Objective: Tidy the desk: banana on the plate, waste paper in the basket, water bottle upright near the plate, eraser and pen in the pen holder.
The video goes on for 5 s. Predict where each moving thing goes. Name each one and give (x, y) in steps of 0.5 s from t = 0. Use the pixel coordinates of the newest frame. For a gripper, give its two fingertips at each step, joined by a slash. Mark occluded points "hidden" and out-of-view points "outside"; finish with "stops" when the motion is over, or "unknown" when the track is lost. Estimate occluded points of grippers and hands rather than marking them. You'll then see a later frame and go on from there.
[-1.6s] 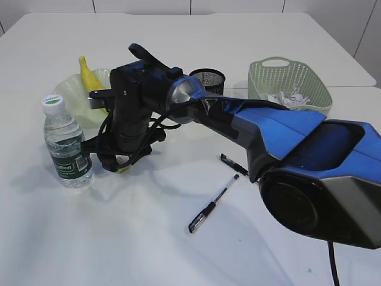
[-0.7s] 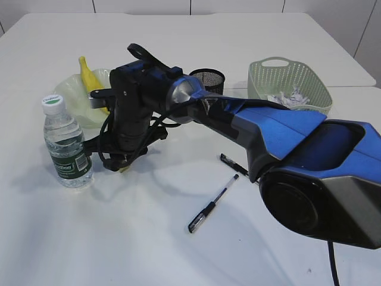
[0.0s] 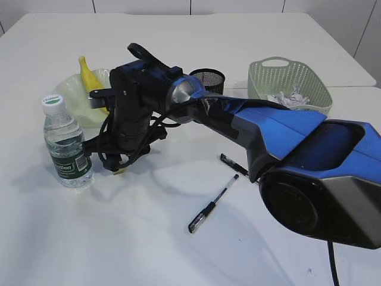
small yellow eraser: (120, 166) (118, 167) (118, 167) (124, 168) (132, 164) (130, 160) (127, 157) stops
robot's right gripper: (113, 164)/(128, 160) (107, 166)/(123, 163) (110, 167)/(125, 163) (123, 171)/(138, 166) (127, 170)/(138, 166) (126, 164)/(134, 161) (118, 149)/(134, 144) (118, 158)/(133, 154) (114, 152)/(129, 149) (114, 154)/(130, 151) (115, 158)/(131, 155)

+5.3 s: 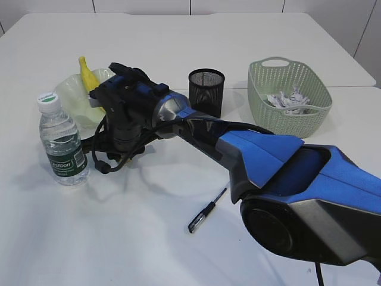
small yellow eraser: (126, 155) (122, 128) (113, 91) (147, 53) (181, 16) (200, 24) (215, 46) (212, 65) (210, 73) hidden hidden
robot's right gripper: (119, 157)/(128, 156) (119, 132)/(128, 130) (107, 90)/(117, 88) (132, 41)/(143, 39) (177, 6)/(186, 4) (215, 4)/(224, 3) (210, 45)/(218, 43) (207, 64)/(215, 63) (205, 71)/(213, 70) (205, 68)/(215, 66) (204, 71)/(215, 70)

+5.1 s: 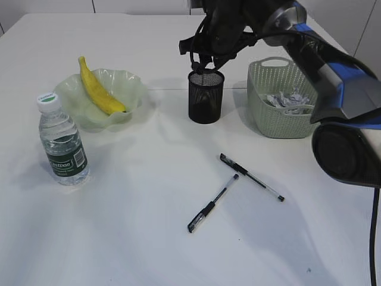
robot's right gripper: (204, 64)/(215, 62) (217, 20)/(230, 18) (240, 47)/(254, 45) (280, 124)/(294, 119) (289, 168)/(301, 162) (273, 155)/(283, 148) (254, 164)/(264, 158) (250, 173)/(260, 167) (250, 180)/(260, 175) (245, 177)/(255, 172) (243, 175)/(253, 169)

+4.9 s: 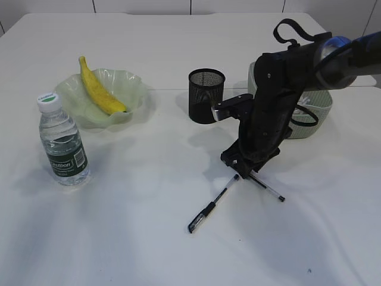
black gel pen: (252, 177) (252, 176) (245, 150) (239, 124) (233, 98) (217, 35) (212, 40) (209, 58) (207, 76) (207, 87) (207, 87)
robot's right gripper: (243, 175)/(253, 170) (243, 177)/(252, 172) (247, 176)/(249, 175) (248, 160)/(250, 159) (229, 94)/(231, 93) (215, 28)/(217, 27) (212, 39)/(214, 39) (208, 53)/(210, 52) (204, 62)/(214, 60) (206, 50)/(218, 48) (220, 64)/(233, 62)

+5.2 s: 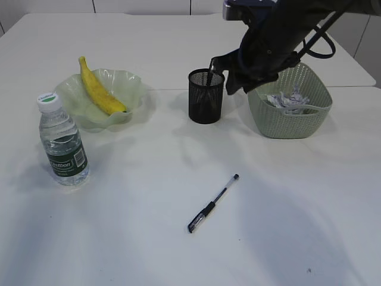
black gel pen: (213, 204) (213, 204) (213, 204) (213, 204) (213, 204) (213, 204) (214, 204) (216, 204) (215, 206) (205, 210) (201, 195)
robot's right gripper: (229, 90)/(242, 89) (245, 130)/(257, 125) (235, 140)/(238, 128) (222, 151)/(216, 139) (217, 181)/(207, 171) (216, 197)/(206, 189) (224, 204)/(215, 197) (225, 208)/(216, 200) (221, 206)/(219, 204) (212, 211)/(210, 208) (196, 212)/(196, 210)

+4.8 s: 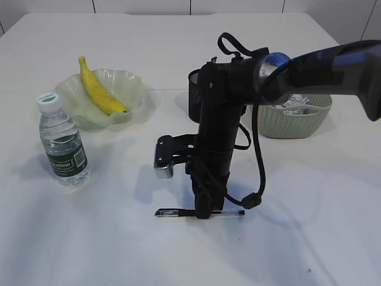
black gel pen: (199, 213) (202, 176) (220, 127) (220, 75) (205, 45) (201, 49) (203, 54) (202, 53) (201, 72) (201, 74) (204, 86)
robot's right gripper: (202, 215)/(201, 213) (198, 194)/(198, 192) (222, 121)/(222, 119) (221, 80)/(221, 79) (201, 44)/(202, 43) (200, 53)/(202, 52) (202, 50)/(203, 49) (200, 50)/(202, 49) (200, 69)/(201, 68) (199, 71)/(202, 69) (198, 72)/(203, 68)

